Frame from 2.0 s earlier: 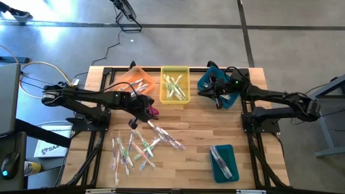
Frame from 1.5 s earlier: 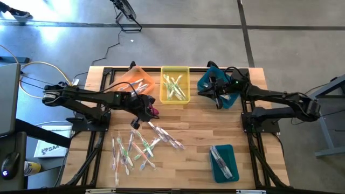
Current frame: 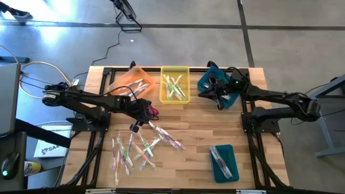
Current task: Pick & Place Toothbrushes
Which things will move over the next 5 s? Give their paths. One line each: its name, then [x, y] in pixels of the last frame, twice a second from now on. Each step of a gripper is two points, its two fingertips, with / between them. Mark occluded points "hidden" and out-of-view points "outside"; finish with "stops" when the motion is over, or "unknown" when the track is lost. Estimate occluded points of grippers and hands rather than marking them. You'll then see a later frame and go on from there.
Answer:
wrapped purple toothbrush: [157, 131] [158, 131] [158, 131] [158, 129] [159, 122] [161, 108] [169, 79] [172, 73] stops
wrapped purple toothbrush: [172, 138] [172, 138] [172, 138] [174, 136] [178, 128] [182, 122] stops
wrapped purple toothbrush: [168, 138] [168, 138] [168, 138] [169, 136] [171, 131] [173, 127] stops
robot's left gripper: [152, 119]/[149, 123] [153, 126]/[151, 130] [153, 124]/[151, 129] [152, 127]/[151, 129] [147, 129]/[147, 129] [155, 107]/[154, 107] [164, 79]/[164, 80] [170, 75]/[170, 75] stops
robot's right gripper: [198, 95]/[198, 95] [198, 95]/[198, 95] [198, 95]/[198, 95] [198, 96]/[198, 96] [198, 96]/[198, 96] [198, 96]/[198, 96] [199, 91]/[199, 91] [194, 83]/[195, 82] [183, 81]/[185, 73] [176, 77]/[178, 69] [177, 75]/[177, 73]

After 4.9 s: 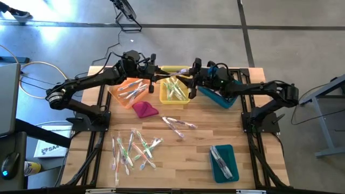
wrapped purple toothbrush: [173, 73] [174, 73] [174, 74] [175, 74] [175, 75] [175, 76] [188, 91] [200, 106] [209, 122] [214, 138] [217, 152]
robot's left gripper: [170, 75]/[170, 76] [170, 75]/[170, 76] [170, 75]/[170, 76] [170, 74]/[170, 77] [170, 71]/[170, 78] [165, 77]/[164, 84] [149, 78]/[149, 85] [144, 83]/[144, 90] [144, 84]/[144, 91] [144, 85]/[144, 92] [143, 87]/[143, 94]
robot's right gripper: [177, 76]/[177, 72] [177, 73]/[177, 73] [177, 74]/[177, 74] [177, 74]/[177, 74] [177, 74]/[177, 74] [177, 75]/[177, 74] [185, 78]/[186, 78] [202, 96]/[202, 96] [207, 120]/[207, 120] [213, 135]/[213, 135] [216, 148]/[216, 147]

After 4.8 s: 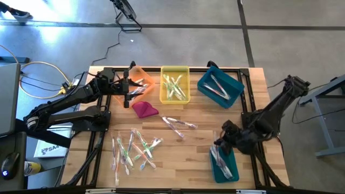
wrapped purple toothbrush: [216, 148] [217, 158] [217, 161] stops
robot's right gripper: [214, 143]/[215, 143] [217, 153]/[217, 153] [215, 157]/[216, 157] [216, 158]/[219, 155] [216, 149]/[217, 146] [204, 139]/[205, 135] [196, 128]/[197, 125] [189, 119]/[189, 116] [183, 115]/[183, 112] [178, 118]/[178, 115] [178, 121]/[179, 118]

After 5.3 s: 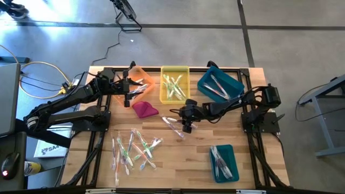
wrapped purple toothbrush: [182, 122] [182, 122] [182, 122] [182, 122] [182, 123] [182, 123] [187, 118] [194, 108] [204, 101] [210, 107] [211, 119]
robot's right gripper: [178, 120]/[179, 115] [176, 119]/[177, 115] [177, 122]/[178, 117] [177, 123]/[178, 118] [177, 123]/[178, 120] [178, 123]/[178, 122] [177, 122]/[177, 121] [183, 108]/[183, 108] [201, 100]/[201, 99] [209, 107]/[209, 106] [211, 119]/[211, 119]

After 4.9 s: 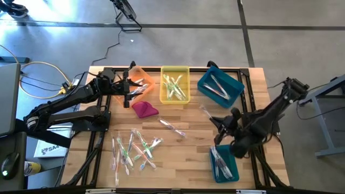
wrapped purple toothbrush: [211, 117] [213, 126] [212, 134] [216, 144] [218, 156] [219, 159] [219, 161] stops
robot's right gripper: [210, 117]/[211, 117] [211, 125]/[211, 124] [210, 133]/[210, 132] [213, 143]/[214, 142] [216, 154]/[216, 154] [216, 158]/[216, 158] [216, 159]/[216, 158] [216, 160]/[217, 157] [219, 157]/[220, 154] [219, 149]/[219, 145] [204, 136]/[205, 132]

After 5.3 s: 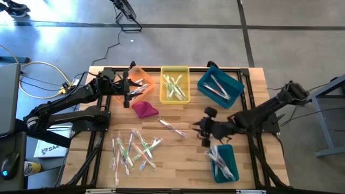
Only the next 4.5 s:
robot's left gripper: [143, 87]/[143, 93] [143, 99]/[141, 105] [146, 109]/[143, 115] [148, 118]/[145, 124] [148, 126]/[144, 131] [145, 132]/[140, 136] [145, 137]/[139, 141] [143, 138]/[138, 141] [145, 138]/[140, 142] [144, 139]/[142, 140]
robot's right gripper: [193, 130]/[193, 126] [189, 118]/[189, 115] [188, 114]/[189, 110] [188, 110]/[189, 106] [188, 108]/[188, 105] [188, 109]/[189, 106] stops

